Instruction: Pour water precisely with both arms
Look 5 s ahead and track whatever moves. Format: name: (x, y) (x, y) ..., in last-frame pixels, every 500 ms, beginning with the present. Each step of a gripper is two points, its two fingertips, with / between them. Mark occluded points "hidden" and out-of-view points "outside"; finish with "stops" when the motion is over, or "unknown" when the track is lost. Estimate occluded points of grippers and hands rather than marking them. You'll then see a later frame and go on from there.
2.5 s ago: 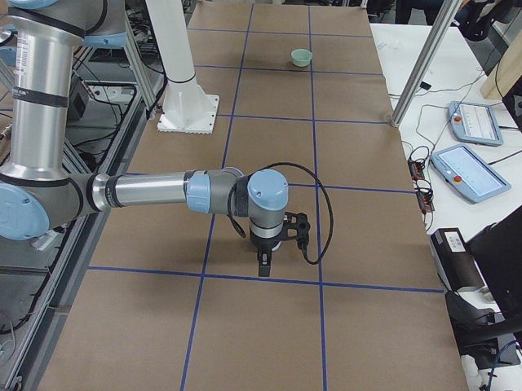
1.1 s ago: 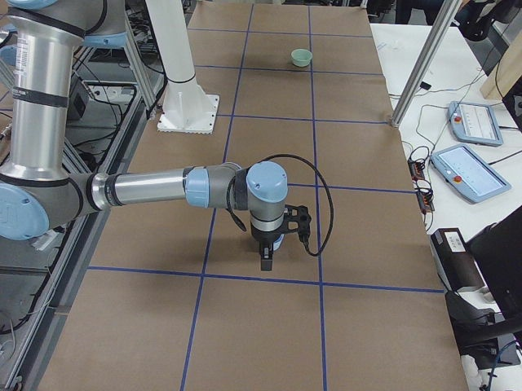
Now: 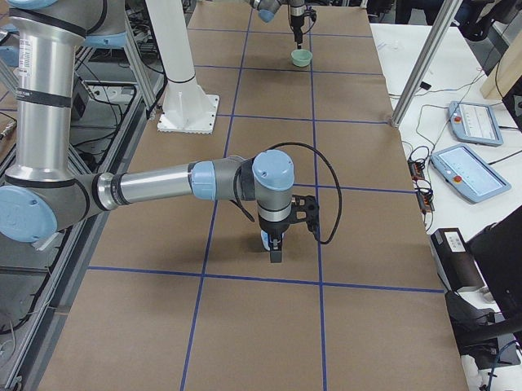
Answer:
pale green bowl: (302, 58) (302, 58) (302, 58) (303, 52) (303, 55) (298, 76) (293, 97) (291, 106) (290, 111) (289, 115) (289, 115)
robot's left gripper: (297, 42)/(299, 50) (301, 49)/(303, 56) (301, 53)/(302, 56) (300, 48)/(300, 48) (308, 42)/(308, 42) (305, 64)/(306, 64) (289, 91)/(289, 92) (286, 107)/(286, 107) (286, 107)/(287, 108) (297, 77)/(305, 84) (304, 54)/(311, 63)
robot's right gripper: (274, 230)/(276, 259) (275, 230)/(276, 259) (275, 230)/(277, 259) (275, 231)/(275, 259) (274, 227)/(274, 256) (275, 224)/(275, 253) (276, 223)/(276, 252) (279, 220)/(280, 249) (279, 222)/(279, 250) (279, 218)/(280, 247) (272, 199)/(271, 226)

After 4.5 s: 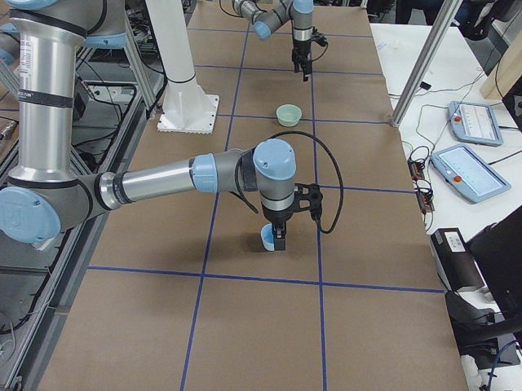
robot's left gripper: (298, 76)/(305, 83) (304, 54)/(311, 63) (303, 54)/(310, 63) (303, 53)/(310, 62) (303, 53)/(309, 62) (303, 53)/(309, 63) (302, 54)/(309, 63) stops
robot's right gripper: (279, 218)/(280, 246) (271, 199)/(270, 225) (261, 203)/(257, 227) (259, 206)/(251, 228) (257, 221)/(249, 243) (256, 220)/(249, 241) (259, 224)/(253, 244) (265, 225)/(259, 245) (268, 225)/(262, 244) (270, 229)/(264, 248) (272, 229)/(266, 248)

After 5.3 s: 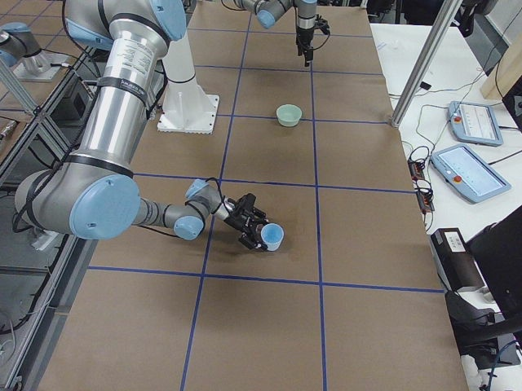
light blue cup: (272, 237) (272, 237) (272, 237) (272, 237) (273, 237) (279, 234) (285, 231) (299, 198) (312, 166) (309, 142) (300, 123)
robot's left gripper: (301, 57)/(307, 67) (301, 57)/(307, 67) (300, 58)/(306, 67) (300, 58)/(306, 68) (300, 58)/(306, 68) (300, 58)/(306, 68) (300, 58)/(306, 68) (300, 58)/(306, 68) (300, 57)/(306, 67) (303, 51)/(307, 61) (305, 38)/(306, 48)
robot's right gripper: (273, 230)/(267, 249) (273, 232)/(268, 250) (273, 235)/(268, 254) (274, 235)/(268, 254) (274, 236)/(269, 253) (277, 238)/(273, 252) (287, 230)/(284, 245) (302, 202)/(305, 216) (310, 166)/(317, 178) (303, 146)/(312, 157) (292, 124)/(301, 132)

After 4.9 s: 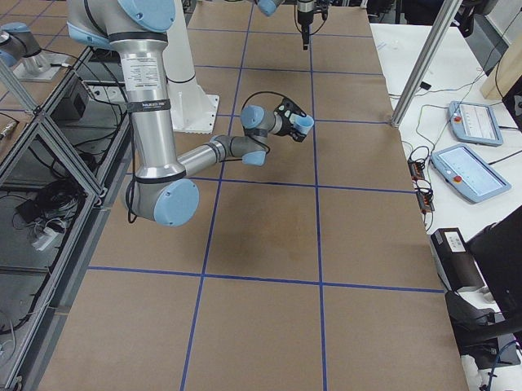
light blue cup: (303, 125) (288, 111) (280, 105) (277, 105) (277, 107) stops
robot's left gripper: (305, 40)/(306, 50) (308, 32)/(308, 42) (312, 24)/(311, 35) (313, 21)/(312, 32) stops
robot's right gripper: (294, 127)/(303, 136) (279, 115)/(289, 122) (271, 109)/(282, 116) (271, 108)/(281, 114) (271, 106)/(281, 113) (271, 108)/(281, 115) (269, 111)/(278, 118) (268, 108)/(277, 114) (268, 107)/(277, 113) (267, 110)/(276, 116) (267, 112)/(276, 117)

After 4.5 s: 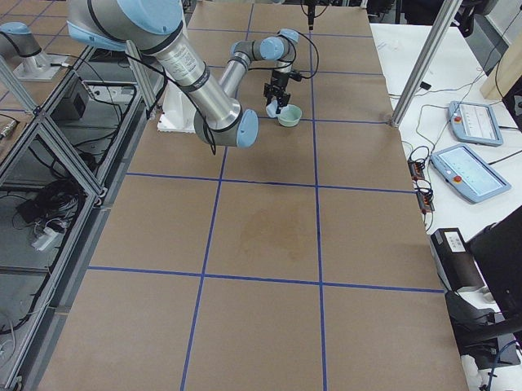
light blue cup: (273, 108) (273, 108) (273, 108) (285, 110) (299, 113) (312, 118) (307, 156) (302, 189) (296, 188) (291, 187) (288, 187)
robot's right gripper: (267, 110)/(276, 116) (267, 112)/(276, 117) (266, 109)/(276, 115) (274, 107)/(282, 115) (292, 103)/(299, 112) (307, 119)/(311, 129) (306, 168)/(305, 179) (303, 191)/(299, 203) (297, 190)/(294, 201) (292, 189)/(289, 200) (287, 189)/(284, 199)

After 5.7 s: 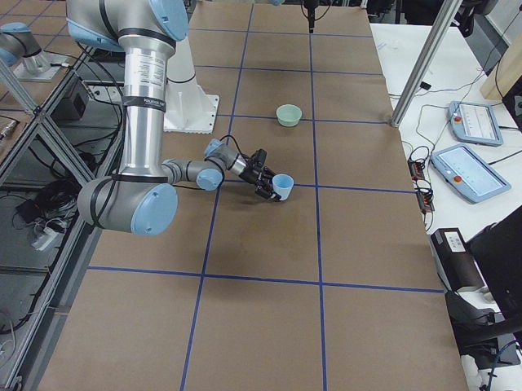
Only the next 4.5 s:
robot's left gripper: (311, 23)/(312, 34) (311, 23)/(312, 34) (311, 23)/(312, 34) (312, 23)/(312, 33) (312, 23)/(312, 33) (312, 23)/(312, 33) (309, 36)/(309, 45) (303, 53)/(305, 61) (302, 73)/(305, 79) (296, 92)/(299, 99)
robot's right gripper: (283, 188)/(281, 199) (282, 185)/(280, 198) (282, 182)/(279, 198) (278, 183)/(276, 199) (273, 180)/(271, 196) (268, 173)/(266, 190) (270, 166)/(269, 183) (285, 171)/(285, 188) (296, 180)/(300, 201) (303, 201)/(310, 226)

